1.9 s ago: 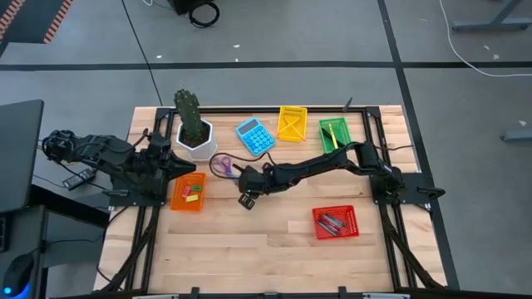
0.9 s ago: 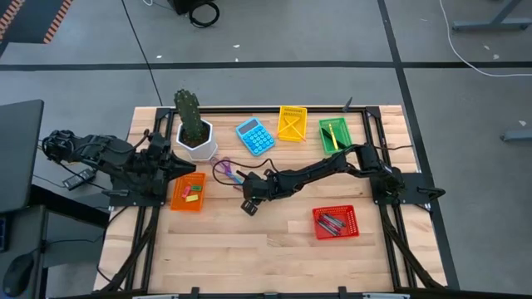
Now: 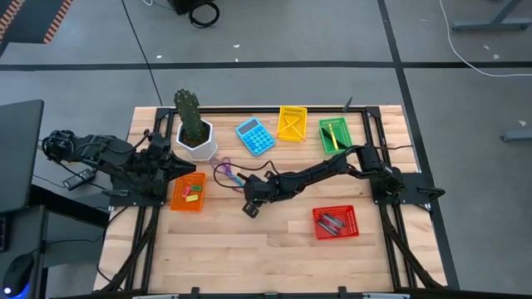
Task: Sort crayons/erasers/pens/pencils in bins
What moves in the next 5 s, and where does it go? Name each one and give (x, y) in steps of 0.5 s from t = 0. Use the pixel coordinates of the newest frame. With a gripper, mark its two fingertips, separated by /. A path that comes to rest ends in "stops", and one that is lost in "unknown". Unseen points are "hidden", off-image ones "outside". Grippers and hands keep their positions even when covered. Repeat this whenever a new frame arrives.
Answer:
robot's left gripper: (197, 167)/(197, 169) (197, 167)/(197, 169) (197, 167)/(197, 169) (197, 165)/(197, 167) (203, 166)/(203, 168) (209, 171)/(210, 173) stops
robot's right gripper: (250, 198)/(253, 194) (252, 197)/(253, 196) (261, 206)/(262, 204) (286, 214)/(287, 212) (287, 215)/(289, 209) (279, 213)/(281, 207) (283, 215)/(285, 211) (283, 213)/(284, 212) (288, 210)/(288, 209) (308, 211)/(309, 210) (330, 225)/(330, 224)

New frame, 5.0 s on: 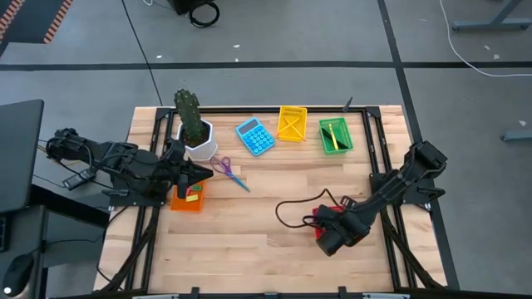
robot's left gripper: (213, 172)/(213, 174) (213, 172)/(213, 174) (213, 170)/(213, 172) (210, 167)/(210, 168) (180, 148)/(180, 148) (180, 160)/(180, 160) (196, 175)/(196, 175) (194, 161)/(194, 161) (194, 158)/(194, 158) (196, 159)/(196, 159) (198, 162)/(198, 162)
robot's right gripper: (331, 225)/(332, 224) (335, 225)/(335, 224) (335, 226)/(336, 223) (336, 222)/(338, 219) (323, 222)/(325, 219) (314, 192)/(314, 192) (292, 199)/(292, 199) (314, 160)/(314, 160) (331, 167)/(331, 167) (330, 173)/(330, 173) (332, 168)/(332, 168)

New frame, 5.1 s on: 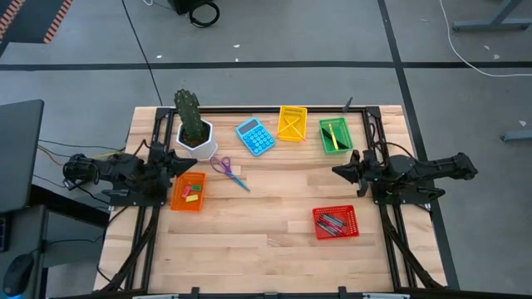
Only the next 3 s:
robot's left gripper: (197, 161)/(197, 161) (198, 155)/(198, 156) (203, 165)/(203, 165) (206, 165)/(206, 167) stops

